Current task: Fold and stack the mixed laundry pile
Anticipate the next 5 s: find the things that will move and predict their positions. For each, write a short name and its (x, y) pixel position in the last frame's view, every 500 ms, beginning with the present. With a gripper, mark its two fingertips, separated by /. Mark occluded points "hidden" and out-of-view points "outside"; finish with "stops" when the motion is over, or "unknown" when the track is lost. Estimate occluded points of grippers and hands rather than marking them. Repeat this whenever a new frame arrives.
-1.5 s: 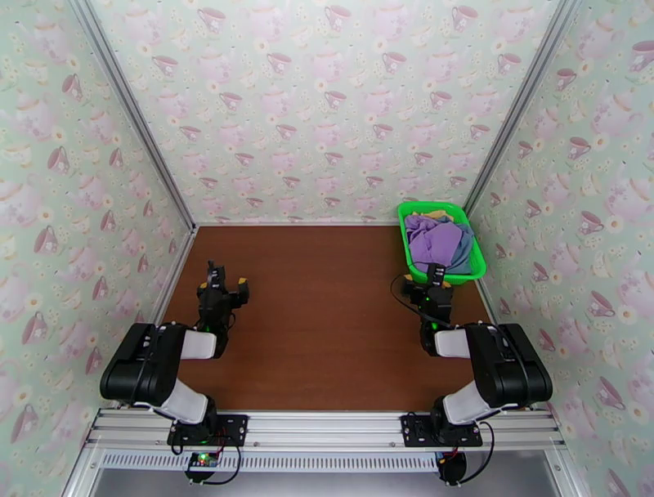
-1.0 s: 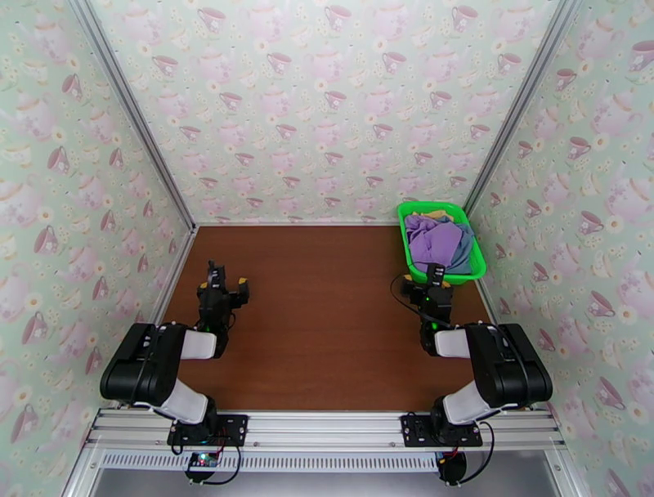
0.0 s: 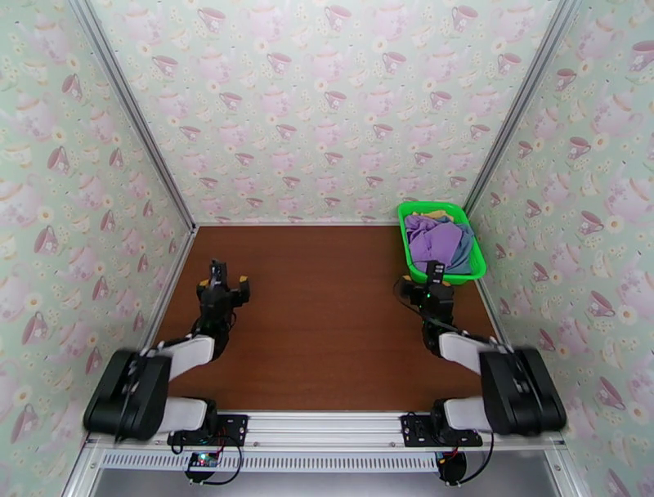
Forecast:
purple T-shirt: (433, 242) (433, 243) (432, 243) (420, 248) (389, 260) (366, 275) (370, 305) (368, 322) (344, 287) (319, 252) (305, 244)
left gripper: (204, 281)/(244, 277) (232, 276)/(256, 277) (260, 270)/(269, 276) (271, 266)/(269, 276) (255, 263)/(253, 275) (251, 267)/(248, 281) (293, 301)/(290, 315) (323, 318)/(319, 333) (305, 275)/(301, 286) (286, 231)/(284, 238) (256, 210)/(255, 215)
right gripper: (407, 277)/(447, 283) (412, 262)/(440, 268) (417, 246)/(434, 253) (407, 231)/(416, 237) (376, 216)/(380, 222) (351, 212)/(352, 218) (355, 251)/(357, 261) (360, 274)/(362, 287) (368, 240)/(369, 250) (376, 206)/(376, 213) (373, 207)/(373, 213)

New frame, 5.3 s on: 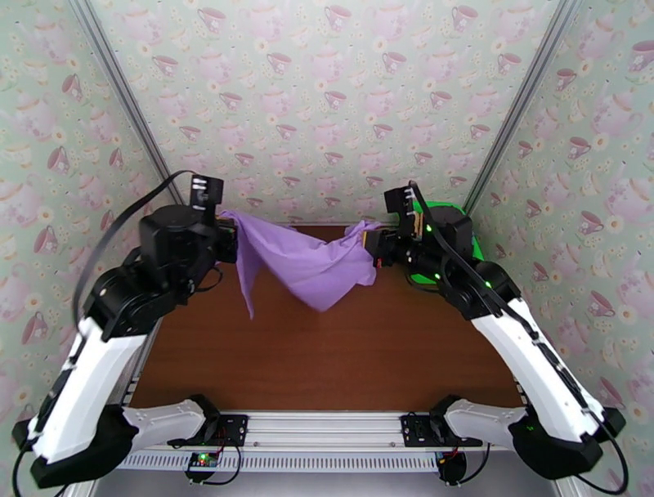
purple T-shirt: (305, 262) (318, 291) (329, 317) (329, 317) (329, 317) (331, 313) (328, 310) (327, 312) (335, 315) stops
left gripper: (230, 217)/(231, 222) (266, 221)/(280, 227) (292, 227)/(318, 233) (289, 293)/(312, 298) (292, 329)/(306, 332) (293, 319)/(299, 321) (278, 290)/(283, 292) (265, 303)/(283, 306) (263, 310)/(280, 314) (265, 306)/(277, 310) (268, 302)/(274, 304)
right gripper: (363, 236)/(364, 241) (370, 273)/(374, 280) (376, 304)/(381, 312) (360, 295)/(362, 303) (355, 293)/(356, 302) (364, 294)/(365, 303) (367, 314)/(367, 324) (366, 323)/(367, 329) (376, 328)/(377, 333) (377, 331)/(379, 337) (377, 335)/(379, 340)

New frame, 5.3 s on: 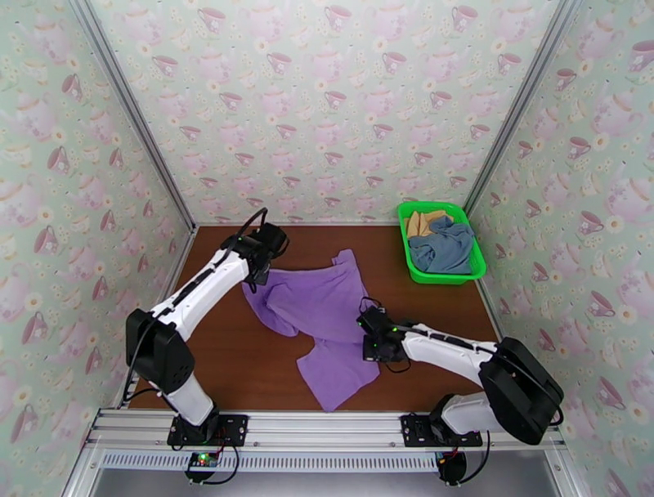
purple T-shirt: (323, 321) (311, 321) (299, 321) (298, 323) (312, 328) (320, 331) (320, 331) (319, 330) (333, 302) (360, 258) (345, 287)
left gripper: (255, 281)/(261, 283) (251, 271)/(256, 273) (247, 261)/(252, 262) (244, 262)/(249, 263) (244, 279)/(249, 280) (241, 288)/(246, 289) (242, 288)/(247, 289) (243, 280)/(248, 281) (230, 253)/(233, 255) (205, 221)/(206, 227) (219, 239)/(221, 243)
right gripper: (365, 353)/(367, 358) (344, 327)/(346, 332) (323, 301)/(326, 305) (324, 285)/(327, 290) (356, 284)/(360, 291) (373, 264)/(379, 272) (361, 269)/(367, 274) (362, 268)/(366, 270) (403, 250)/(406, 253) (473, 222)/(472, 229) (436, 230)/(437, 235)

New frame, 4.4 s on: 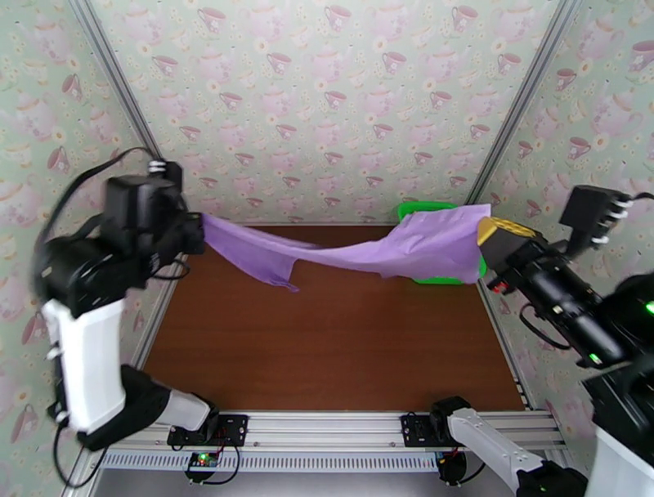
purple T-shirt: (363, 253) (348, 281) (334, 310) (321, 330) (316, 314) (315, 309) stops
left gripper: (202, 218)/(203, 224) (216, 236)/(218, 240) (229, 254)/(233, 256) (241, 266)/(246, 267) (243, 258)/(249, 259) (231, 246)/(247, 246) (219, 311)/(242, 299) (217, 358)/(237, 342) (218, 361)/(232, 349) (219, 363)/(228, 357) (218, 353)/(223, 348)
right gripper: (480, 221)/(479, 228) (443, 228)/(444, 234) (407, 235)/(408, 240) (375, 240)/(378, 244) (365, 234)/(369, 237) (367, 223)/(370, 229) (371, 254)/(374, 265) (367, 285)/(369, 298) (358, 295)/(360, 308) (349, 306)/(350, 319) (349, 342)/(354, 356)

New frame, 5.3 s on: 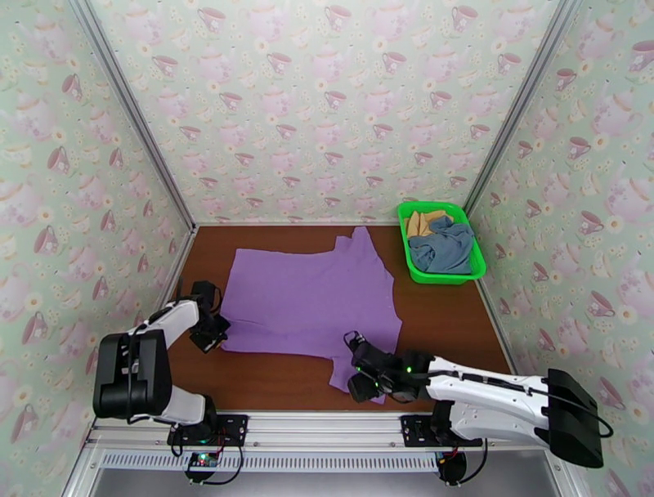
purple T-shirt: (312, 308) (311, 306) (309, 303) (307, 300) (306, 297) (307, 294) (308, 291) stops
left gripper: (218, 344)/(223, 340) (217, 337)/(222, 333) (217, 338)/(221, 334) (217, 338)/(221, 334) (217, 339)/(221, 334) (216, 327)/(225, 317) (216, 315)/(230, 300) (216, 306)/(233, 288) (216, 310)/(232, 299) (220, 314)/(233, 305) (224, 318)/(234, 311)
right gripper: (350, 386)/(359, 400) (329, 382)/(333, 393) (341, 364)/(345, 373) (353, 346)/(356, 353) (365, 328)/(368, 333) (362, 317)/(366, 321) (358, 306)/(364, 309) (357, 296)/(364, 298) (363, 291)/(368, 292) (353, 283)/(358, 286) (339, 276)/(345, 280)

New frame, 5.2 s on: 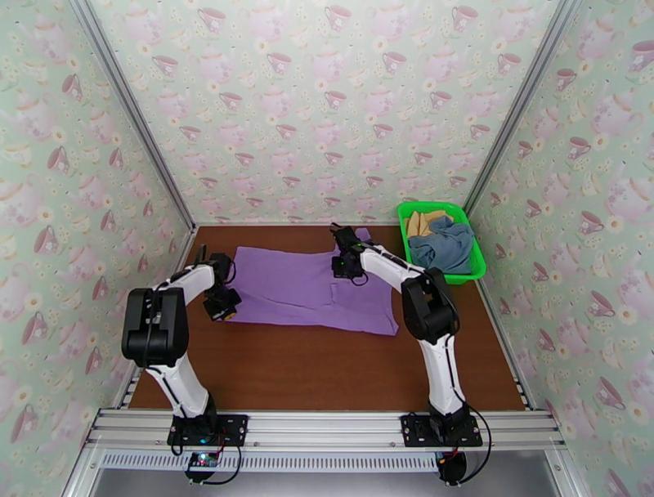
purple T-shirt: (310, 288) (313, 293) (316, 297) (320, 305) (324, 315) stops
left gripper: (226, 319)/(235, 313) (229, 328)/(237, 322) (233, 336)/(238, 332) (229, 339)/(240, 331) (222, 338)/(241, 323) (225, 320)/(245, 306) (234, 290)/(252, 281) (242, 273)/(254, 268) (243, 275)/(249, 272) (236, 277)/(242, 275) (236, 277)/(242, 275)
right gripper: (333, 273)/(339, 277) (351, 296)/(356, 301) (368, 319)/(373, 324) (383, 329)/(389, 336) (396, 330)/(404, 339) (392, 321)/(401, 330) (377, 306)/(384, 314) (368, 285)/(374, 292) (368, 260)/(374, 266) (370, 252)/(375, 257) (367, 256)/(372, 260)

